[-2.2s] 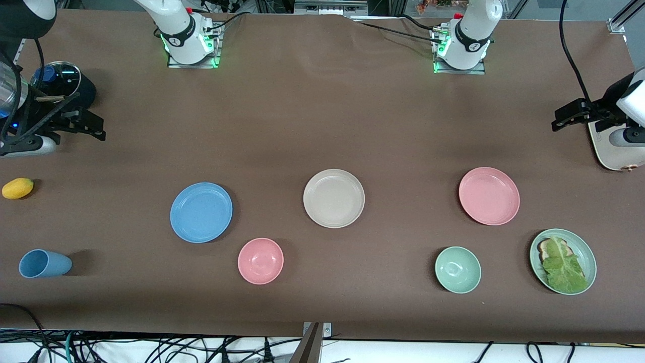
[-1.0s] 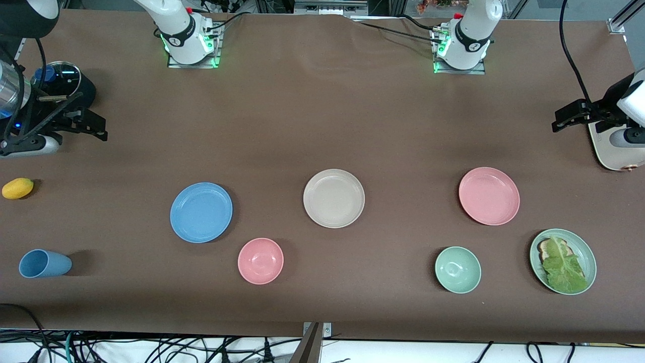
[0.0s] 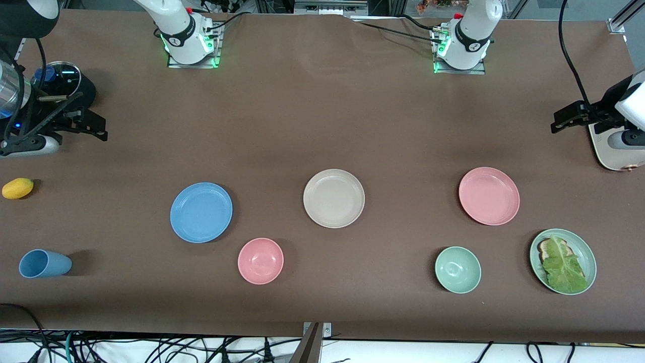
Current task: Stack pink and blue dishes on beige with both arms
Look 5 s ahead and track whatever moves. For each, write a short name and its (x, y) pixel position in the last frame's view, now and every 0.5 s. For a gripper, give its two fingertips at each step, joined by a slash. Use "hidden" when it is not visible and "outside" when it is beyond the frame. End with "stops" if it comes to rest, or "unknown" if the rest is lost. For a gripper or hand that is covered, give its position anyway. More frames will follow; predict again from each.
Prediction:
pink plate: (489, 196) (489, 196) (489, 196) (489, 196) (489, 196) (489, 196) (489, 196) (489, 196) (489, 193) (473, 189) (431, 189)
robot's left gripper: (554, 129)/(594, 129) (554, 129)/(594, 129) (554, 129)/(594, 129) (554, 129)/(594, 129) (549, 144)/(586, 143) (531, 170)/(561, 167) (523, 198)/(551, 194) (507, 189)/(532, 186) (510, 187)/(520, 186) (513, 182)/(514, 182) (463, 180)/(465, 179)
robot's right gripper: (63, 141)/(104, 137) (63, 141)/(104, 137) (63, 141)/(104, 137) (63, 141)/(104, 137) (63, 141)/(104, 137) (63, 141)/(104, 137) (62, 143)/(103, 139) (57, 147)/(98, 144) (61, 159)/(100, 157) (93, 178)/(128, 175) (139, 202)/(169, 199)

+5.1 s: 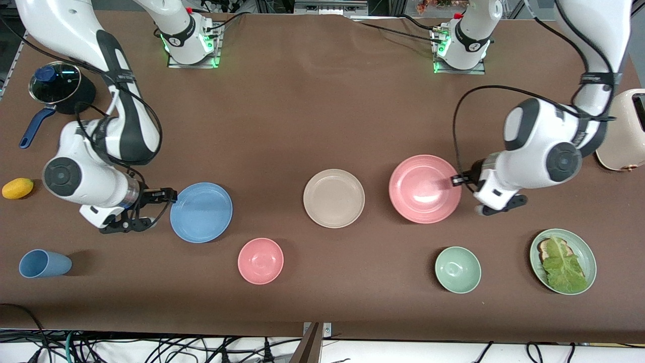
pink plate: (425, 189) (380, 190) (340, 193) (337, 195) (334, 197) (334, 198) (334, 198) (334, 198) hidden hidden hidden
blue plate: (202, 212) (202, 212) (202, 212) (203, 211) (204, 210) (206, 200) (208, 187) (290, 189) (333, 197) stops
robot's left gripper: (454, 179)/(456, 178) (390, 176)/(391, 176) (368, 184)/(369, 184) (364, 193)/(378, 190) (386, 202)/(413, 194) (436, 204)/(463, 196) (476, 204)/(505, 195) (521, 189)/(554, 184) (539, 154)/(575, 150) (544, 133)/(583, 131) (547, 132)/(587, 131)
robot's right gripper: (143, 203)/(172, 200) (158, 202)/(184, 199) (157, 205)/(179, 203) (162, 209)/(177, 208) (173, 208)/(179, 208) (172, 208)/(174, 208) (166, 193)/(167, 192) (254, 187)/(255, 187) (300, 191)/(301, 191) stops

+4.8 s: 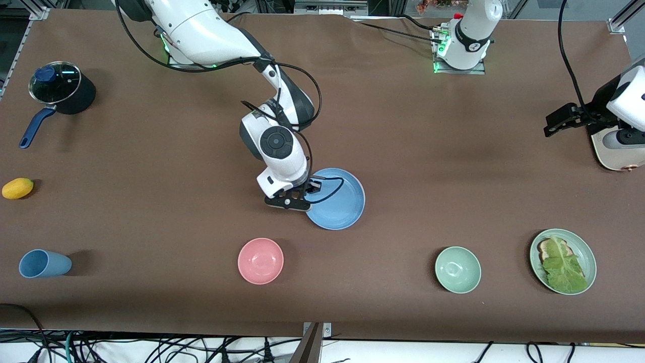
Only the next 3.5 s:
robot's right gripper: (303, 192)/(304, 193) (294, 192)/(309, 195) (237, 201)/(268, 204) (168, 191)/(204, 194) (129, 170)/(166, 171) (96, 137)/(134, 137) (91, 138)/(130, 138) (89, 136)/(128, 136)

